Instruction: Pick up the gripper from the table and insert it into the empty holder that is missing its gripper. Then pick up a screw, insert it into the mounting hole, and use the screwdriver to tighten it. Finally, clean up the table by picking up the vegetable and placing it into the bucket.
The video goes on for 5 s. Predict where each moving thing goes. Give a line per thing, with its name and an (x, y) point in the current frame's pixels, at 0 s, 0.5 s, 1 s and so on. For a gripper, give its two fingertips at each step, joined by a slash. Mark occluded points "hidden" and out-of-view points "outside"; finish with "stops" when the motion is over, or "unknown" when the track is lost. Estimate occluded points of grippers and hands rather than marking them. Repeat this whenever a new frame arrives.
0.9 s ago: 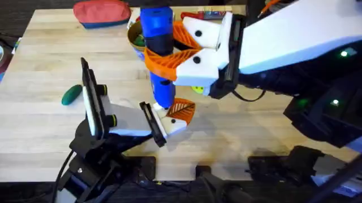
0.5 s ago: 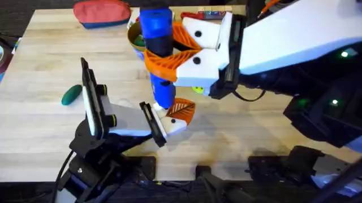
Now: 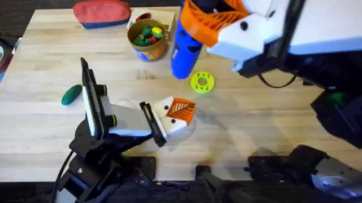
blue electric screwdriver: (193, 28) (252, 10) hidden hidden hidden hidden (252, 59) stops
left gripper: (194, 103)/(195, 104) (194, 103)/(195, 104) (194, 103)/(195, 104) (194, 103)/(195, 104) (187, 98)/(189, 99) (176, 89)/(179, 91) (164, 81)/(169, 82) (109, 80)/(127, 82) (66, 90)/(93, 92) (61, 90)/(87, 96) (64, 92)/(77, 95)
right gripper: (184, 3)/(198, 0) (234, 28)/(243, 11) (235, 47)/(242, 27) (236, 65)/(242, 43) (232, 72)/(245, 42) (230, 68)/(251, 39) (227, 65)/(256, 36) (223, 62)/(252, 37) (219, 62)/(248, 38) stops

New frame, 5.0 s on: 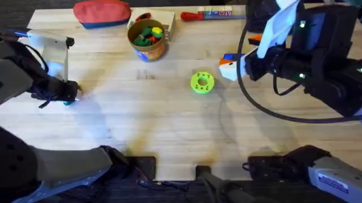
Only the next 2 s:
green toy cucumber: (71, 95) (94, 54) (116, 14) (140, 23) (143, 28)
left gripper: (64, 92)/(77, 95) (87, 54)/(100, 57) (110, 17)/(122, 19) (134, 24)/(145, 26) (131, 27)/(153, 29)

